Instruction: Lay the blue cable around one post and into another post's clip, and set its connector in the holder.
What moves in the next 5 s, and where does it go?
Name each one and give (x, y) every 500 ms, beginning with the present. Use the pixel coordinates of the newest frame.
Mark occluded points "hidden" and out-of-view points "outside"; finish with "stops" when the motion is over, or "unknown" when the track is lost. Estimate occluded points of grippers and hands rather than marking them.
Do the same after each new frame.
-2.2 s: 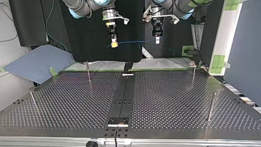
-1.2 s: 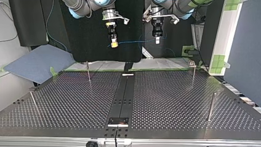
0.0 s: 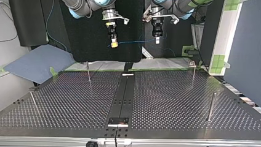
blue cable: (143, 41) (143, 41) (143, 41) (144, 40) (144, 40) (144, 40) (147, 46) (151, 52) (154, 59) (162, 66) (170, 72)
robot's left gripper: (157, 43) (157, 43) (157, 43) (158, 44) (158, 44) (158, 44) (157, 49) (163, 57) (177, 62) (186, 67) (205, 79)
robot's right gripper: (115, 45) (115, 45) (115, 44) (117, 41) (117, 41) (117, 41) (116, 44) (115, 54) (113, 64) (113, 71) (127, 72)

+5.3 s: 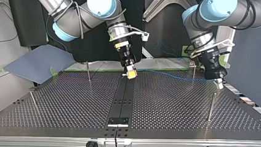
blue cable: (175, 76) (182, 82) (189, 88) (197, 95) (197, 104) (193, 105) (188, 104) (184, 102) (183, 100) (181, 97) (179, 98)
robot's left gripper: (221, 87) (242, 93) (245, 103) (254, 109) (249, 113) (239, 111) (229, 109) (217, 107) (217, 104) (213, 104) (212, 104)
robot's right gripper: (132, 73) (136, 78) (138, 85) (143, 91) (143, 105) (143, 109) (140, 103) (133, 96) (132, 88) (130, 82) (123, 79)

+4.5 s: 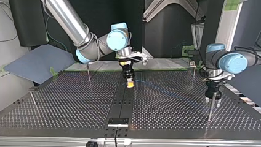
blue cable: (181, 97) (179, 98) (174, 99) (171, 96) (168, 89) (163, 83) (161, 80) (160, 79) (158, 80) (157, 80) (156, 79)
robot's left gripper: (213, 104) (212, 104) (213, 104) (214, 104) (213, 104) (213, 104) (212, 104) (210, 104) (208, 104) (209, 104) (206, 99)
robot's right gripper: (130, 82) (123, 79) (111, 77) (104, 72) (101, 62) (92, 49) (86, 41) (83, 37) (74, 43) (61, 48) (55, 52)

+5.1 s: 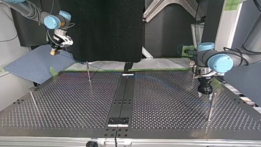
blue cable: (155, 79) (157, 80) (159, 78) (161, 77) (162, 76) (163, 78) (163, 78) (162, 78) (160, 78) (156, 82) (155, 80)
robot's left gripper: (205, 97) (208, 91) (201, 85) (199, 86) (208, 85) (214, 77) (212, 71) (206, 72) (202, 78) (195, 74) (193, 76)
robot's right gripper: (55, 52) (56, 53) (57, 53) (58, 53) (59, 53) (59, 53) (59, 53) (57, 52) (55, 51) (50, 48) (48, 44)

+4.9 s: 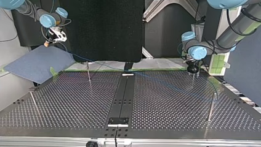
blue cable: (155, 80) (154, 78) (154, 77) (155, 77) (155, 75) (157, 72) (158, 71) stops
robot's left gripper: (194, 76) (194, 77) (195, 78) (194, 72) (189, 68) (194, 66) (194, 66) (196, 64) (197, 64) (200, 63) (200, 64)

